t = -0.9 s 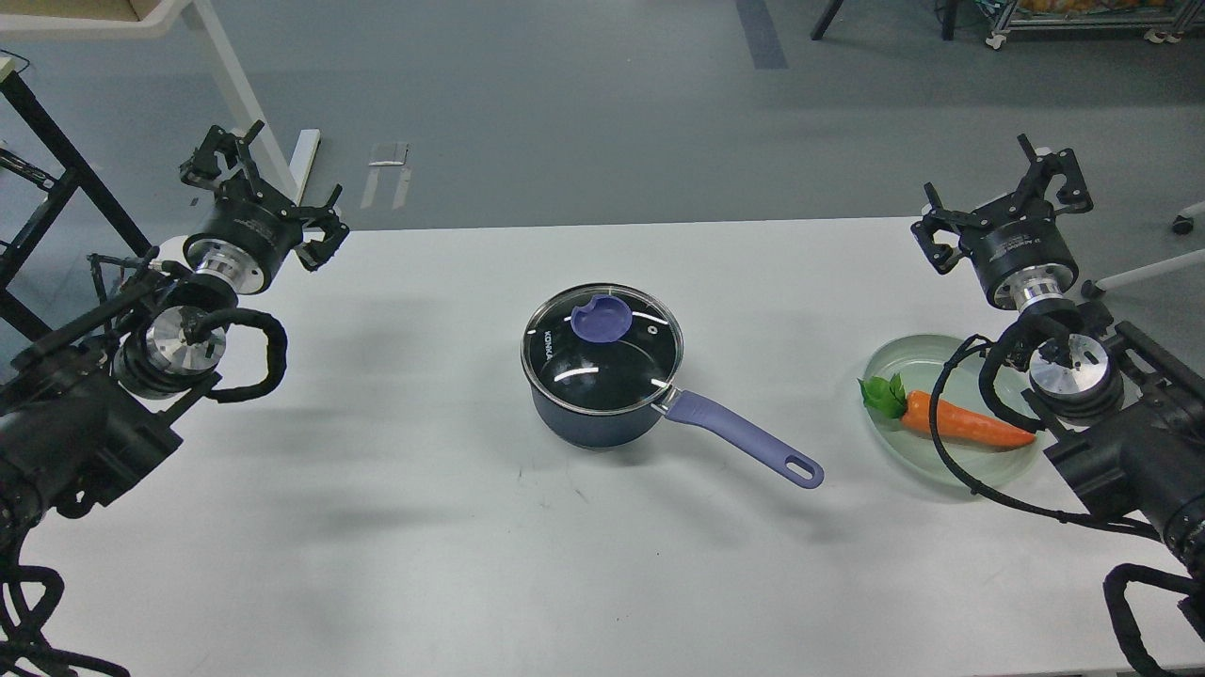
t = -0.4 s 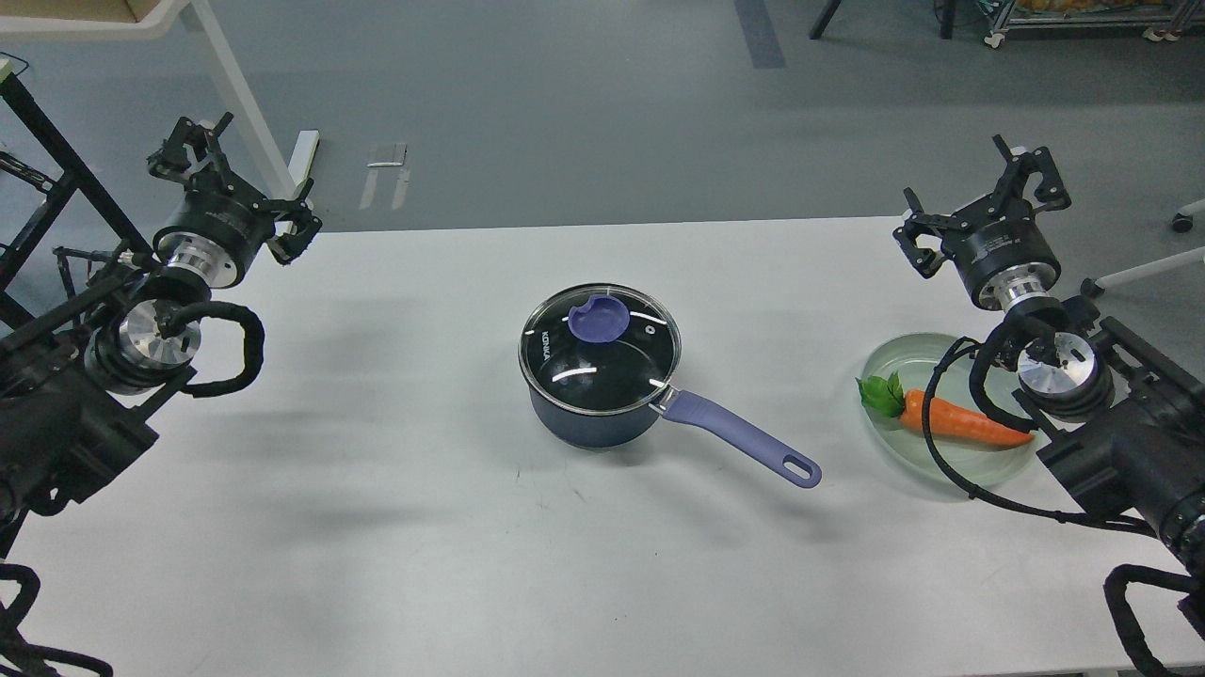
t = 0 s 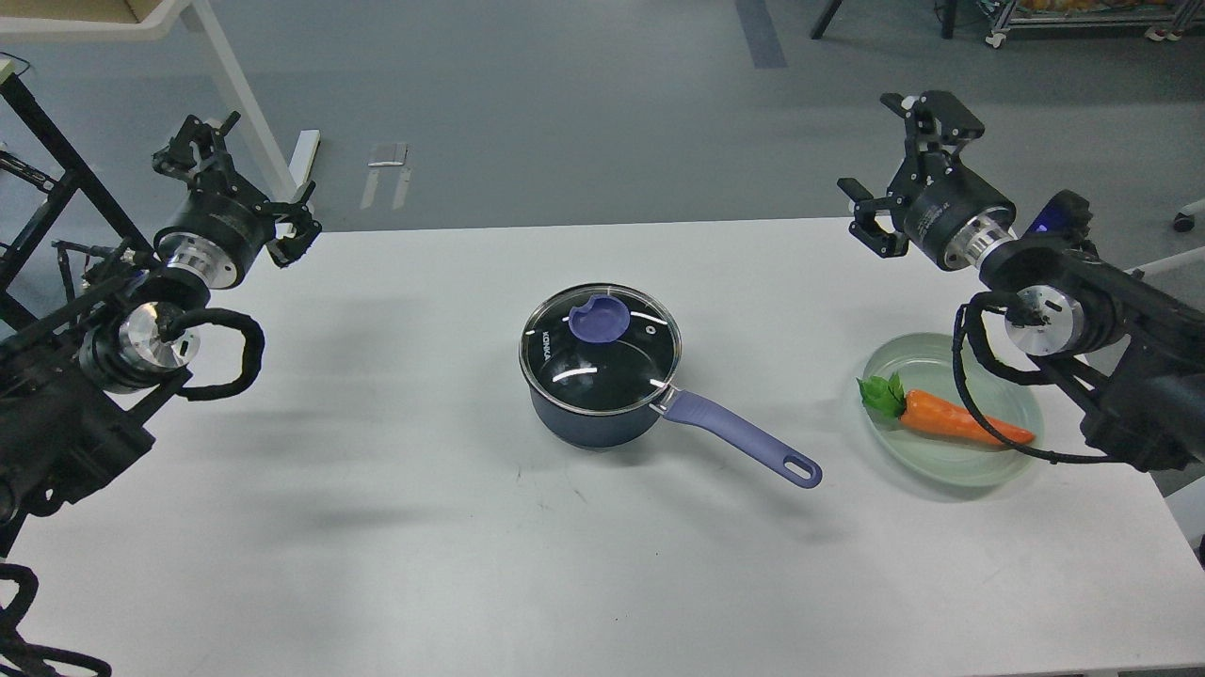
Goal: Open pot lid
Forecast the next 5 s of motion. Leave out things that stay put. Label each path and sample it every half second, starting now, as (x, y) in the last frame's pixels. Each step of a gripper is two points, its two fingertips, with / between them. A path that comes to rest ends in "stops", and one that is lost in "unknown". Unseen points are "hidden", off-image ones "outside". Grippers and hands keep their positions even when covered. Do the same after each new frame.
glass lid with blue knob: (601, 348) (601, 348) (601, 348) (601, 348) (600, 349) (591, 357) (583, 365) (590, 363) (593, 360) (595, 358) (595, 349)
robot's left gripper: (230, 119)/(300, 181) (245, 121)/(313, 184) (248, 116)/(313, 182) (246, 108)/(311, 175) (247, 106)/(311, 174) (238, 104)/(302, 173) (343, 56)/(377, 137) (613, 184)/(563, 199) (635, 335)/(588, 294) (619, 348)/(575, 309) (612, 335)/(591, 315)
robot's right gripper: (881, 96)/(842, 174) (762, 124)/(794, 181) (720, 364)/(775, 330) (722, 444)/(758, 404) (720, 476)/(742, 437) (719, 465)/(730, 444) (723, 457)/(731, 443) stops

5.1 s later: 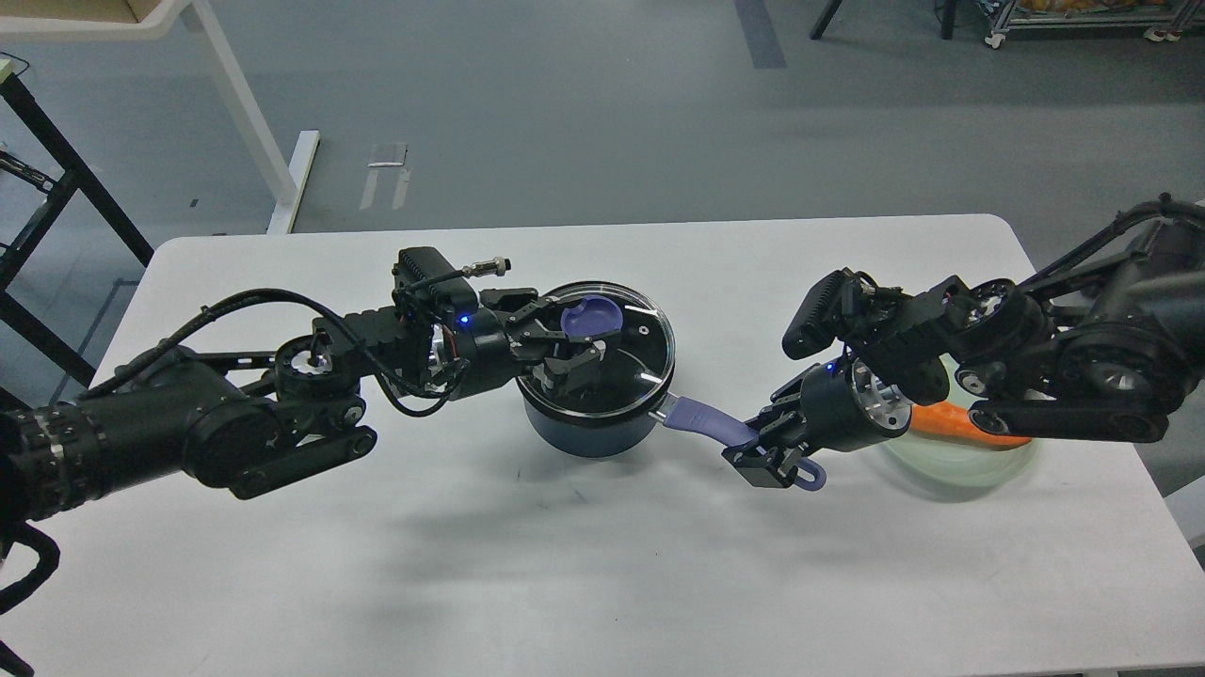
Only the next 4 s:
glass lid with blue knob: (595, 348) (494, 288) (319, 365) (286, 379) (289, 392) stops
robot's left gripper: (613, 332)/(592, 312) (520, 273)/(498, 254) (324, 341)/(299, 329) (292, 368)/(260, 357) (309, 378)/(251, 357) (267, 224)/(213, 245) (258, 105)/(247, 169) (308, 35)/(343, 112) (282, 92)/(345, 156)
robot's right gripper: (730, 458)/(738, 443) (732, 454)/(741, 439) (733, 452)/(742, 437) (734, 450)/(743, 434) (729, 454)/(745, 427) (718, 442)/(755, 387) (745, 190)/(793, 206) (951, 35)/(923, 115) (1024, 73)/(947, 138)

